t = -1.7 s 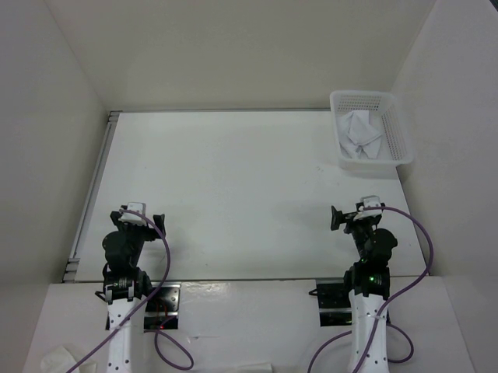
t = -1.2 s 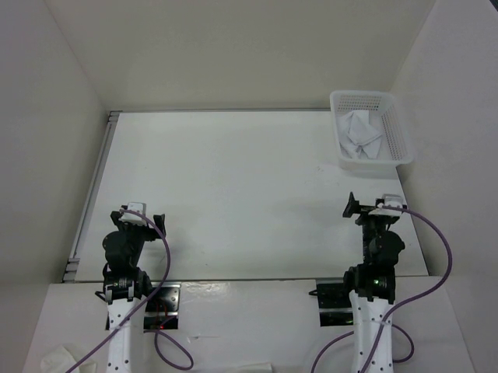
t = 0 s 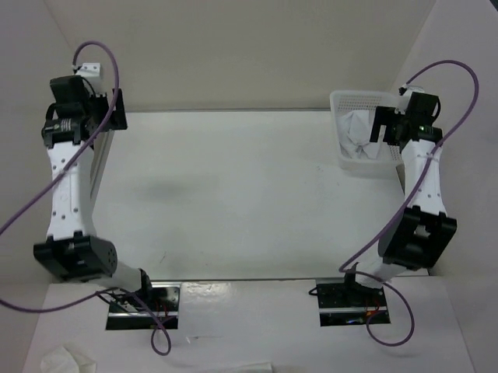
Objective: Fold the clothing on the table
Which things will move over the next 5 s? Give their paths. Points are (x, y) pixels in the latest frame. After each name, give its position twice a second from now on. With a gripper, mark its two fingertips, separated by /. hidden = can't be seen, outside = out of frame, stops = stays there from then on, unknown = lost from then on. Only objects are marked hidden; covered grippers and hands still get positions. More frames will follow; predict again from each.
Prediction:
white cloth: (360, 135) (360, 135) (360, 136) (358, 136) (359, 117) (320, 138) (230, 220) (224, 225) (224, 225) (224, 222) (223, 219)
robot's left gripper: (91, 119)/(123, 118) (125, 143)/(150, 143) (137, 145)/(163, 148) (138, 148)/(163, 152) (132, 142)/(159, 147) (118, 147)/(147, 152) (112, 166)/(142, 169) (96, 174)/(127, 172) (67, 188)/(99, 176) (73, 199)/(105, 187) (76, 198)/(107, 186)
robot's right gripper: (374, 135)/(402, 138) (349, 120)/(374, 120) (341, 142)/(360, 141) (358, 147)/(358, 147) (361, 110)/(361, 110) (290, 80)/(290, 80) (230, 142)/(246, 128) (240, 210)/(248, 188) (248, 236)/(252, 214) (222, 261)/(221, 238) (229, 257)/(229, 236)

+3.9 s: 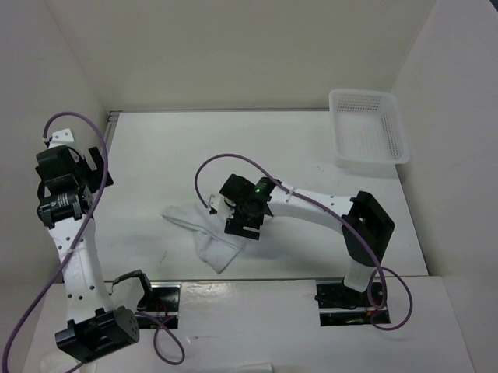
white cloth: (224, 225) (224, 222) (224, 219) (223, 217) (223, 217) (223, 218) (223, 218) (223, 212) (224, 208) (226, 205) (226, 204)
robot's left gripper: (69, 185)/(101, 174) (73, 199)/(104, 187) (76, 198)/(107, 186) (77, 198)/(108, 186) (79, 196)/(110, 186) (80, 196)/(110, 186) (80, 196)/(111, 186) (82, 196)/(112, 185) (85, 195)/(115, 186) (106, 191)/(128, 188) (154, 190)/(173, 201)
robot's right gripper: (251, 236)/(254, 213) (221, 259)/(221, 236) (229, 258)/(229, 237) (232, 245)/(233, 228) (229, 233)/(232, 213) (235, 240)/(237, 221) (243, 229)/(243, 228) (232, 186)/(232, 186) (196, 147)/(212, 129) (226, 151)/(242, 133) (249, 185)/(263, 165)

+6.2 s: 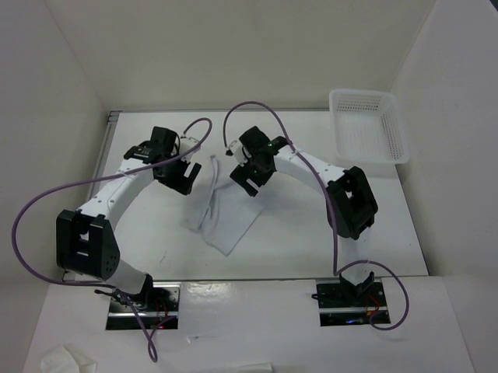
white cloth: (226, 204) (226, 204) (227, 201) (238, 185) (239, 184) (238, 184) (238, 182) (238, 177) stops
robot's left gripper: (169, 181)/(189, 191) (157, 181)/(178, 189) (151, 181)/(173, 188) (147, 182)/(169, 188) (146, 183)/(168, 189) (147, 182)/(169, 187) (147, 182)/(169, 187) (146, 182)/(168, 188) (145, 182)/(167, 188) (168, 160)/(187, 167) (215, 130)/(227, 138)
robot's right gripper: (251, 194)/(264, 177) (264, 206)/(275, 192) (268, 196)/(268, 196) (262, 160)/(271, 149) (243, 147)/(260, 131) (258, 230)/(267, 212) (271, 229)/(279, 209) (298, 181)/(312, 165) (281, 157)/(298, 144) (276, 177)/(292, 165) (291, 192)/(308, 180)

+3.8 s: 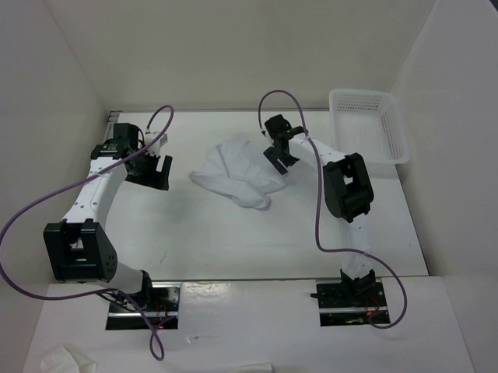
white cloth: (238, 173) (238, 173) (238, 173) (238, 173) (238, 174) (238, 174) (233, 179) (226, 186) (224, 187) (215, 158) (221, 169)
robot's left gripper: (146, 182)/(168, 188) (148, 176)/(170, 182) (201, 135)/(217, 142) (225, 144)/(235, 153) (218, 137)/(227, 146) (222, 150)/(222, 150) (194, 164)/(194, 164) (194, 176)/(194, 176) (194, 177)/(194, 177) (175, 142)/(175, 142) (172, 131)/(172, 131)
robot's right gripper: (288, 170)/(304, 156) (274, 162)/(291, 150) (286, 196)/(302, 183) (294, 193)/(312, 182) (295, 195)/(312, 185) (295, 195)/(312, 185) (287, 181)/(304, 172) (259, 162)/(272, 157) (253, 168)/(255, 167) (259, 148)/(259, 148) (286, 120)/(286, 120)

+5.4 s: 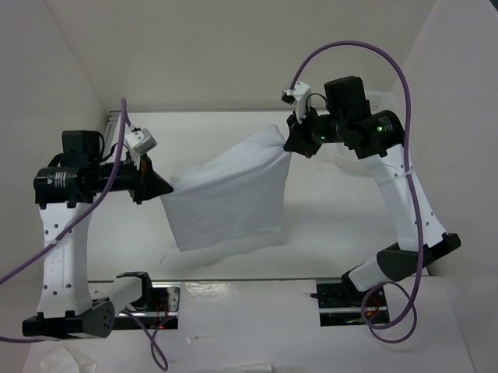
robot's left gripper: (173, 187)/(173, 187) (183, 184)/(183, 184) (185, 150)/(193, 153) (185, 139)/(201, 146) (191, 142)/(207, 145) (185, 132)/(200, 133) (190, 147)/(205, 149) (196, 149)/(203, 150) stops
robot's right gripper: (286, 146)/(286, 146) (272, 162)/(272, 162) (265, 147)/(265, 147) (263, 137)/(281, 126) (267, 150)/(283, 139) (275, 137)/(292, 129) (272, 142)/(288, 135) (269, 146)/(284, 139) (264, 146)/(279, 139) (264, 152)/(277, 146) (264, 148)/(273, 145)

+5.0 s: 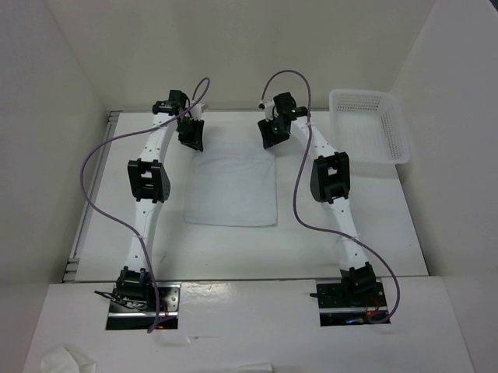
white cloth: (232, 185) (232, 185) (232, 184) (233, 183) (233, 186) (230, 198) (229, 204) stops
robot's left gripper: (198, 149)/(203, 150) (201, 151)/(201, 151) (201, 149)/(201, 149) (197, 139)/(197, 139) (194, 165)/(194, 165) (183, 175)/(187, 180) (162, 169)/(172, 182) (124, 176)/(142, 179) (123, 177)/(143, 180) stops
robot's right gripper: (264, 148)/(273, 144) (268, 147)/(268, 147) (268, 147)/(268, 147) (271, 131)/(271, 131) (268, 152)/(268, 152) (260, 185)/(261, 183) (267, 192)/(274, 181) (231, 195)/(237, 183) (223, 190)/(228, 179) (224, 188)/(228, 180) (228, 192)/(231, 186)

